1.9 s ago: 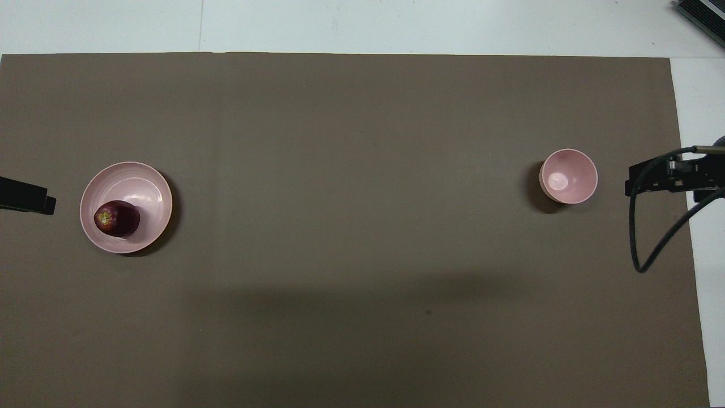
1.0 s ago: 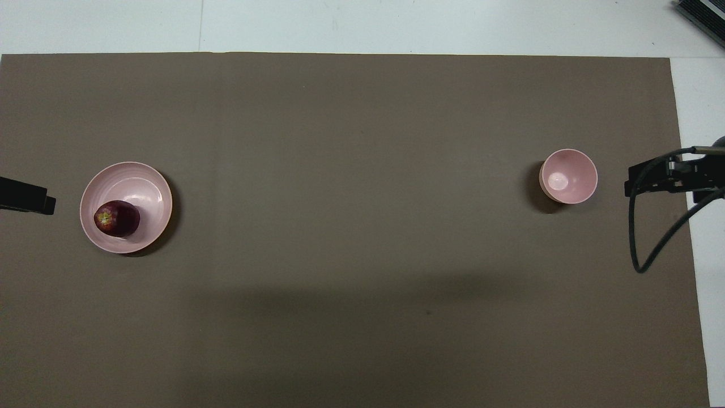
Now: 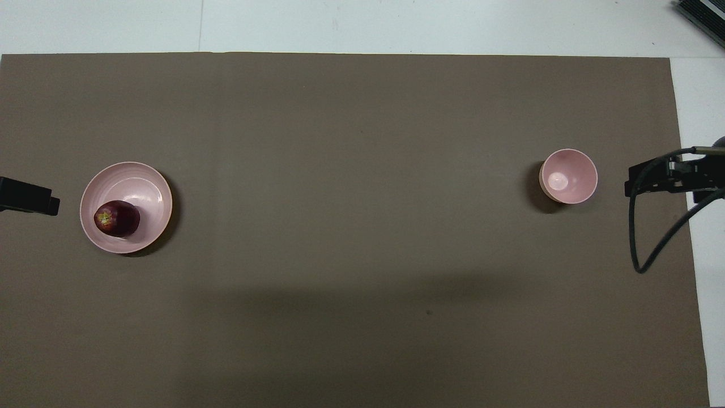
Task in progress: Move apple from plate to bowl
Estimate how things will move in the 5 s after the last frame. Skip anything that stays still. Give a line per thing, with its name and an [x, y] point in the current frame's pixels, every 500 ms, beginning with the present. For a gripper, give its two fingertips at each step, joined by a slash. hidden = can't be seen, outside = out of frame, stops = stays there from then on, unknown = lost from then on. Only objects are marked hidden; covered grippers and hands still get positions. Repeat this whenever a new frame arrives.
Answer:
dark red apple: [117, 219] [117, 219] [117, 219] [117, 219] [117, 219] [117, 219] [117, 219] [117, 219] [113, 219] [111, 211] [148, 194]
robot's left gripper: [49, 206]/outside [50, 208]/outside [48, 208]/outside [55, 207]/outside [66, 190]/[5, 188] [98, 201]/[48, 201] [133, 208]/[89, 208] [131, 215]/[89, 216] [127, 214]/[95, 215] [125, 200]/[91, 199] [168, 188]/[137, 188]
robot's right gripper: [695, 195]/[631, 189] [695, 195]/[631, 189] [696, 195]/[631, 189] [696, 195]/[631, 189] [696, 195]/[631, 189] [696, 195]/[631, 189] [696, 195]/[631, 189] [696, 195]/[631, 189] [695, 199]/[631, 193] [632, 219]/[578, 203] [540, 234]/[501, 201]

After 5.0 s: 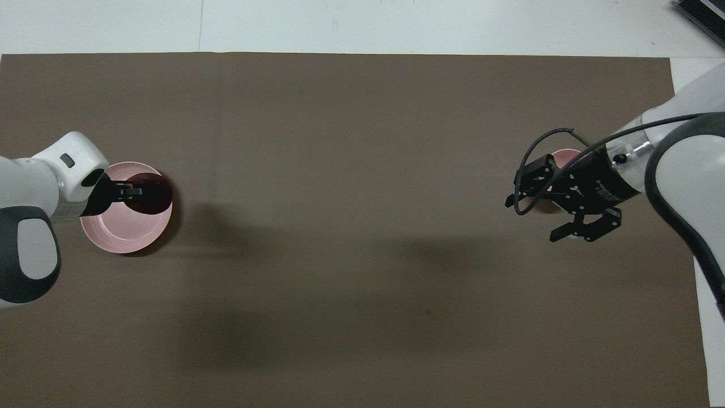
dark red apple: [148, 194] [211, 194] [236, 192] [283, 199] [305, 202] [311, 205] [312, 204] [325, 192] [393, 169] [460, 158] [510, 160]
robot's left gripper: [168, 188]/[137, 188] [222, 185]/[198, 192] [259, 181]/[243, 194] [292, 187]/[276, 200] [312, 190]/[294, 202] [318, 193]/[300, 205] [319, 192]/[299, 206] [315, 191]/[289, 207] [263, 193]/[228, 201] [201, 194]/[157, 193] [148, 174]/[96, 170]
robot's right gripper: [540, 234]/[501, 201] [450, 236]/[427, 190] [380, 230]/[372, 180] [328, 226]/[329, 175] [313, 231]/[313, 179] [304, 227]/[304, 182] [304, 225]/[304, 181] [340, 202]/[339, 159] [413, 181]/[404, 142] [485, 165]/[463, 139] [563, 154]/[531, 147]

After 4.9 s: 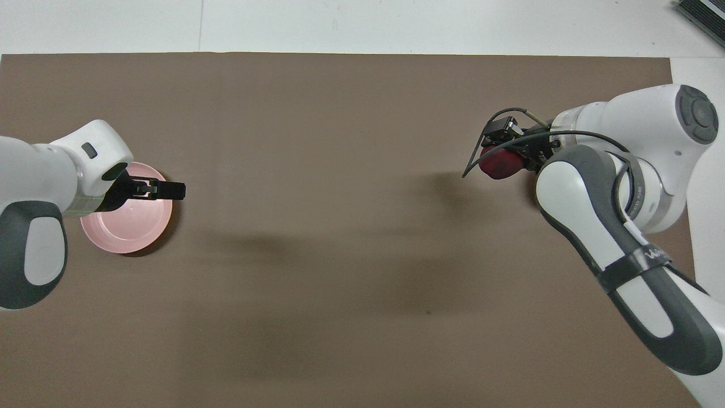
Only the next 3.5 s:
dark red apple: [501, 160] [561, 160] [565, 173] stops
robot's left gripper: [157, 177]/[107, 173] [81, 168]/[17, 163] [50, 174]/outside [47, 175]/outside [46, 184]/outside [42, 189]/outside stops
robot's right gripper: [549, 156]/[518, 145] [600, 155]/[566, 155] [582, 171]/[547, 172] [610, 170]/[567, 171] [654, 181]/[602, 179] [677, 203]/[616, 198] [678, 201]/[617, 195] [685, 202]/[623, 196]

